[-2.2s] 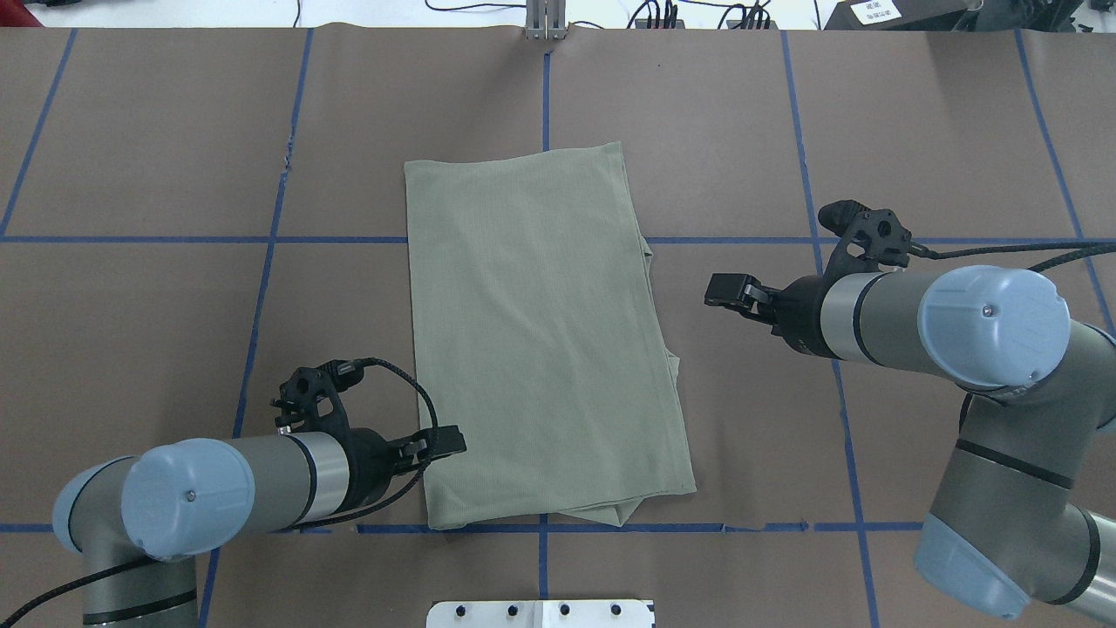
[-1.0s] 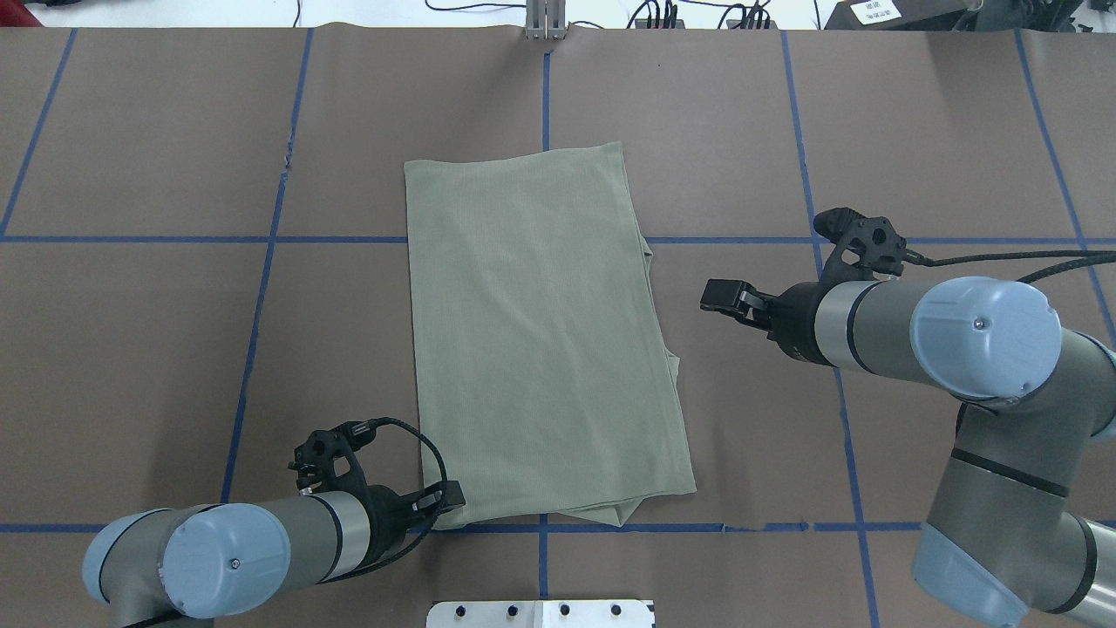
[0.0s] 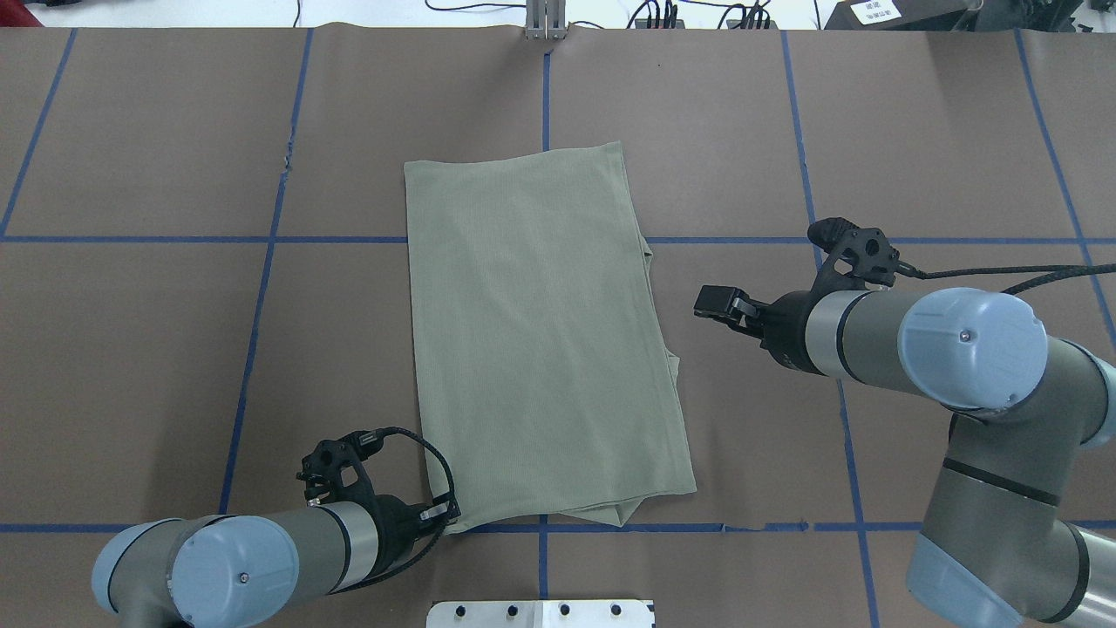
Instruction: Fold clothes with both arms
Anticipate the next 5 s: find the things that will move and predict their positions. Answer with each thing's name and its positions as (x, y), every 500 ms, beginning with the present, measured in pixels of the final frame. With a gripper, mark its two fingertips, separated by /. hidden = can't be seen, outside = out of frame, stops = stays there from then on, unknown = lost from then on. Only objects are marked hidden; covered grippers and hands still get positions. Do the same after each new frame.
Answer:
olive green shirt: (539, 340) (539, 340) (539, 340) (539, 340) (539, 340) (539, 340) (539, 340) (539, 340) (545, 348) (552, 370) (556, 378)
robot's left gripper: (453, 512)/(454, 512) (458, 513)/(459, 512) (460, 508)/(462, 507) (461, 506)/(463, 506) (461, 507)/(463, 506) (461, 507)/(462, 506) (461, 507)/(462, 506) (461, 507)/(463, 506) (466, 498)/(467, 497) (444, 495)/(446, 495) (456, 444)/(458, 443)
robot's right gripper: (700, 309)/(759, 339) (651, 343)/(705, 382) (609, 405)/(656, 443) (602, 441)/(649, 477) (608, 444)/(655, 479) (617, 444)/(669, 479) (620, 445)/(669, 478) (629, 454)/(646, 467) (635, 448)/(638, 450) (673, 471)/(675, 473) (662, 428)/(665, 430)

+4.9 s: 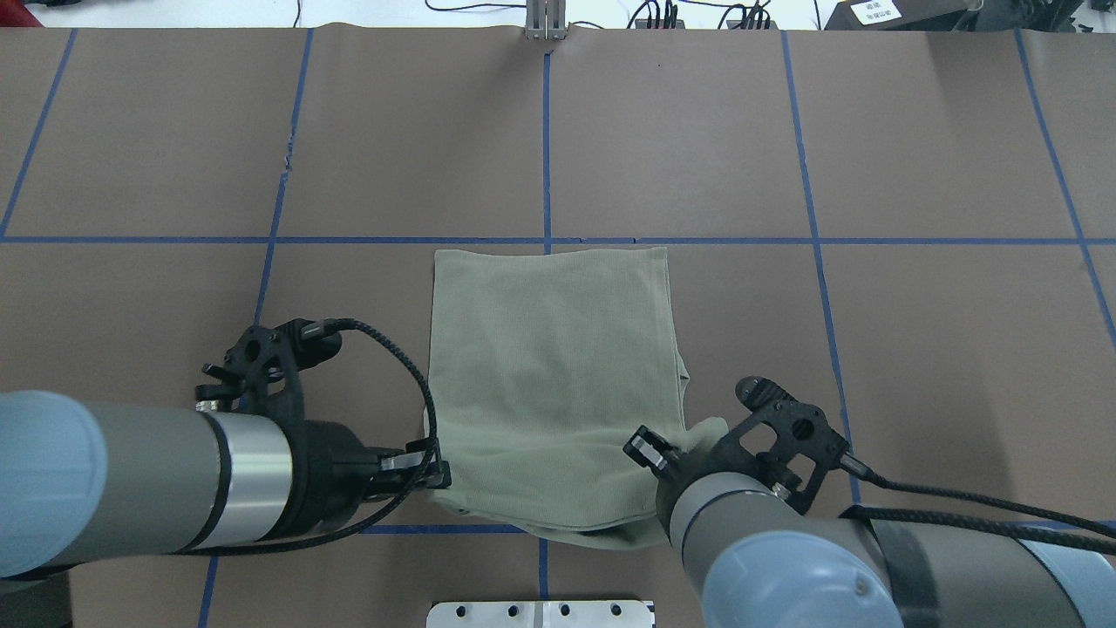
olive green shirt: (558, 398) (553, 356) (552, 351) stops
robot's left gripper: (443, 474)/(445, 473) (462, 372)/(463, 371) (449, 330)/(450, 330) (457, 317)/(459, 317) (456, 311)/(457, 310) (454, 311)/(457, 310) (423, 285)/(461, 285) (389, 259)/(452, 264) stops
robot's right gripper: (671, 459)/(674, 461) (650, 373)/(653, 375) (648, 354)/(651, 356) (628, 335)/(631, 336) (629, 311)/(632, 313) (632, 301)/(635, 303) (608, 268)/(649, 289) (578, 313)/(642, 338) (572, 379)/(639, 394) (576, 346)/(640, 360) (595, 279)/(656, 293)

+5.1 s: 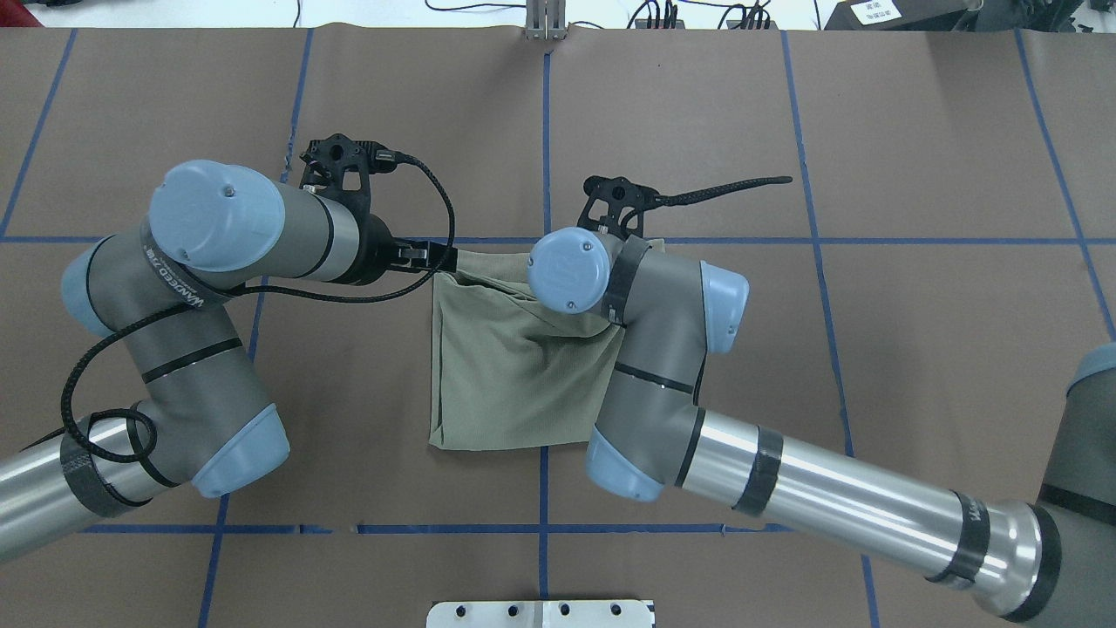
robot's right gripper: (598, 255)/(657, 270) (581, 192)/(640, 208) (589, 240)/(648, 265) (605, 262)/(645, 283) (620, 263)/(653, 285) (625, 273)/(656, 296) (630, 285)/(653, 301) (648, 264)/(649, 265) (637, 251)/(644, 255) (597, 218)/(647, 244) (590, 263)/(649, 293)

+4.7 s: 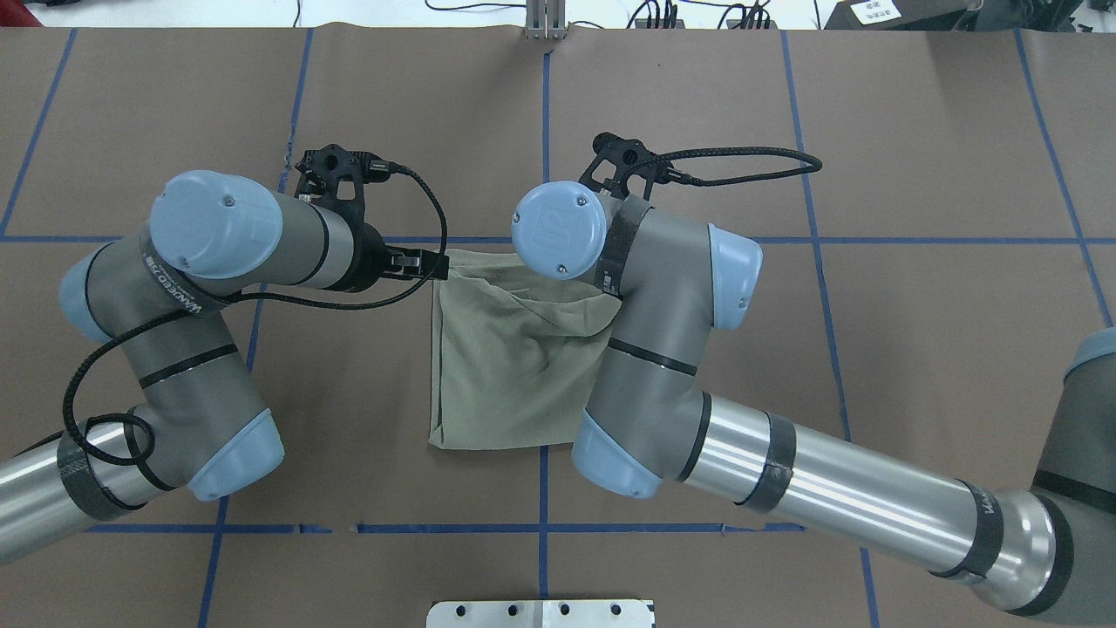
robot's left gripper: (378, 266)/(442, 271) (378, 266)/(441, 272) (375, 268)/(438, 273) (375, 268)/(438, 273) (376, 268)/(439, 273) (380, 272)/(443, 277) (396, 277)/(458, 279) (436, 278)/(489, 276) (447, 282)/(493, 279) (454, 290)/(494, 289) (471, 288)/(478, 288)
robot's right gripper: (592, 225)/(651, 253) (590, 283)/(645, 314) (605, 300)/(625, 313) (627, 284)/(629, 284) (620, 263)/(640, 276) (595, 219)/(651, 245) (663, 190)/(733, 207) (685, 189)/(756, 205) (688, 190)/(759, 205) stops

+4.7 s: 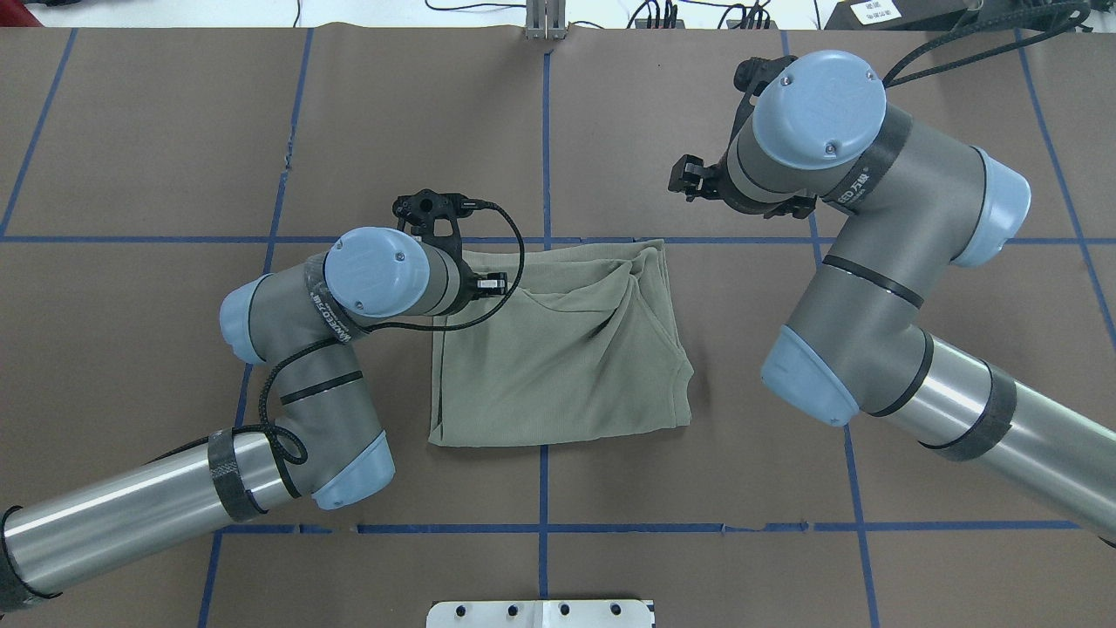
olive green shirt: (556, 345) (555, 343) (552, 340) (545, 335) (540, 330) stops
robot's left gripper: (460, 290)/(490, 289) (472, 286)/(473, 286) (454, 270)/(455, 270) (443, 264)/(444, 264) (426, 255)/(429, 256) (326, 225)/(379, 238) (115, 189)/(181, 222) outside outside outside outside
robot's right gripper: (693, 195)/(763, 210) (693, 196)/(763, 211) (691, 199)/(761, 213) (690, 200)/(760, 215) (692, 201)/(763, 213) (766, 178)/(839, 176) (985, 164)/(1051, 142) outside outside stops

